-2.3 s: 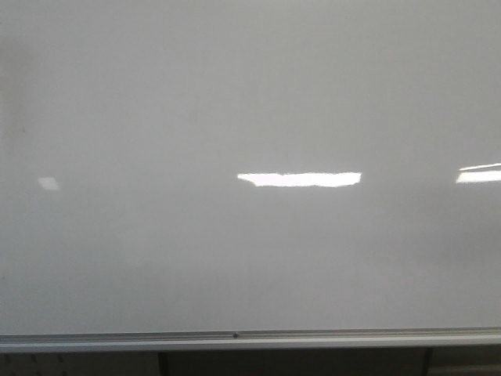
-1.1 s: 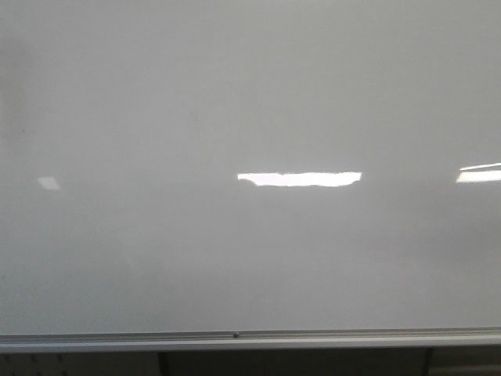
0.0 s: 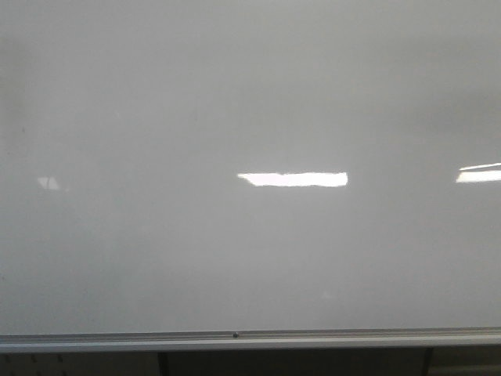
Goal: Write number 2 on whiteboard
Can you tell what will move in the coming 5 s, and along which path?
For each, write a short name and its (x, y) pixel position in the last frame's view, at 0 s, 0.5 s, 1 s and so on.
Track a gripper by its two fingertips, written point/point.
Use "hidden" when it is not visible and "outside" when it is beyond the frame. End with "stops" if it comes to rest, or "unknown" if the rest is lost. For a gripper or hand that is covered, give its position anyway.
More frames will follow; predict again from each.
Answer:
black and white marker with taped magnet: hidden hidden hidden hidden hidden hidden hidden hidden (64, 29) (127, 20) (148, 20)
left gripper: outside outside outside outside outside outside (10, 84)/(3, 73) (6, 86)/(2, 74) (42, 88)/(47, 70) (98, 94)/(111, 71) (119, 101)/(135, 74)
right gripper: outside outside outside outside outside outside outside outside outside (369, 21)/(342, 5) (232, 21)/(207, 7)

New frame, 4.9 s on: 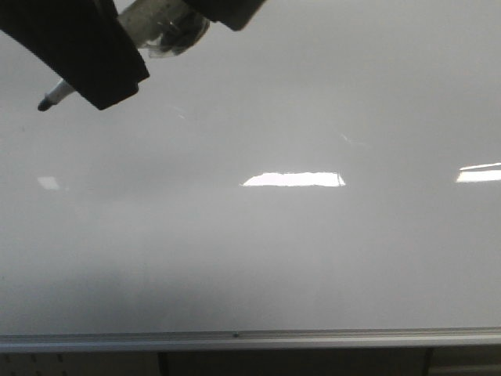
black and white marker with taped magnet: (147, 20) (153, 22) (209, 24) (372, 5) (468, 19) (445, 26) (459, 43) (437, 104) (453, 77) (394, 78) (353, 90)
left gripper: (119, 100)/(135, 74) (119, 103)/(135, 75) (117, 110)/(136, 80) outside outside outside outside outside outside (82, 23)/(108, 2) (191, 89)/(217, 59)
right gripper: (233, 27)/(205, 9) (233, 12)/(213, 1) (246, 20)/(219, 6) outside (498, 11)/(499, 23) (461, 22)/(473, 35) (474, 39)/(484, 50) (453, 127)/(442, 78) (471, 105)/(466, 48) (445, 121)/(435, 58) (422, 143)/(404, 76)

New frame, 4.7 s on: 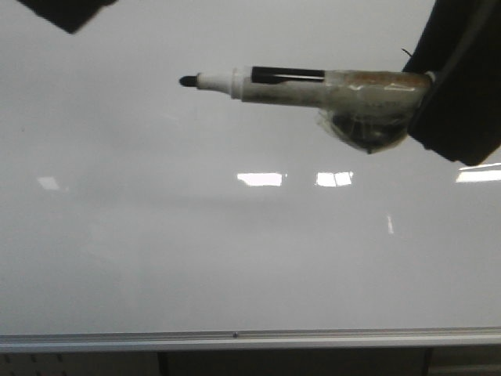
black and white marker with taped magnet: (354, 91) (353, 90) (346, 92) (255, 86) (171, 74) (94, 60) (17, 47) (17, 67) (14, 79) (13, 86) (13, 86)
left gripper: (82, 23)/(108, 2) (263, 133)/(289, 97) (296, 137)/(319, 100) (213, 114)/(232, 85) (144, 97)/(159, 74) (83, 82)/(93, 63) (22, 67)/(28, 52) (41, 82)/(27, 83) outside outside outside

